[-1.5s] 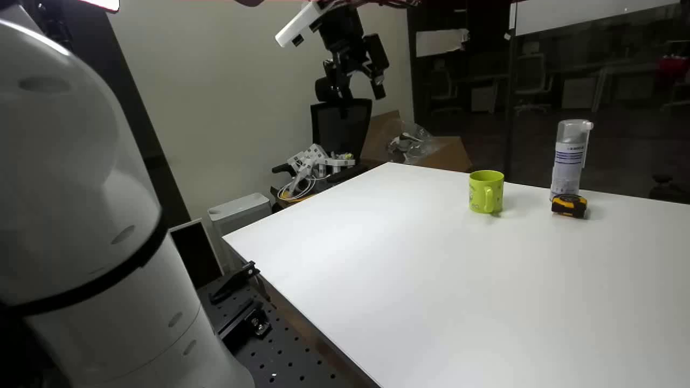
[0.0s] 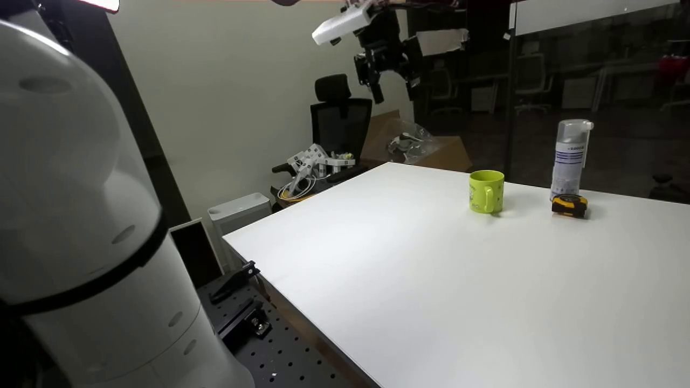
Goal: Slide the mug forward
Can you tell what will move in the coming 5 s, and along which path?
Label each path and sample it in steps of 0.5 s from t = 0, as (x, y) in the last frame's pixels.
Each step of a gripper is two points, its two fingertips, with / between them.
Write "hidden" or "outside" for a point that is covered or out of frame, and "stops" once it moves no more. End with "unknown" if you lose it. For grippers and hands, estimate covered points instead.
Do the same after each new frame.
gripper: (415, 99)/(382, 102) (440, 120)/(404, 118) (452, 124)/(418, 121) (521, 158)/(485, 152) (525, 166)/(490, 160) (520, 174)/(485, 169) (523, 175)/(488, 170) (524, 185)/(489, 179) (521, 195)/(498, 190) (510, 191)/(505, 190) (507, 190)/(504, 190)

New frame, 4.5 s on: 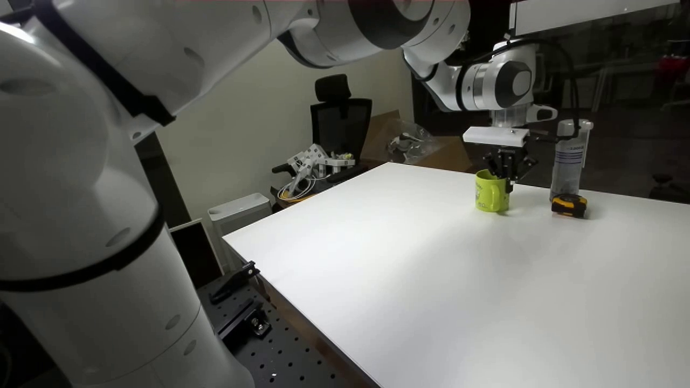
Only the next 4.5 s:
lime green mug: (493, 191) (491, 190) (472, 191) (453, 193) (427, 200) (400, 208) (376, 219) (356, 234) (358, 235) (362, 235)
gripper: (509, 191)/(505, 190) (507, 190)/(503, 190) (504, 190)/(500, 189) (469, 192)/(466, 191) (447, 197)/(445, 196) (416, 208)/(414, 206) (376, 224)/(375, 222) (356, 244)/(353, 233) (382, 235)/(376, 212) (381, 208)/(373, 184)

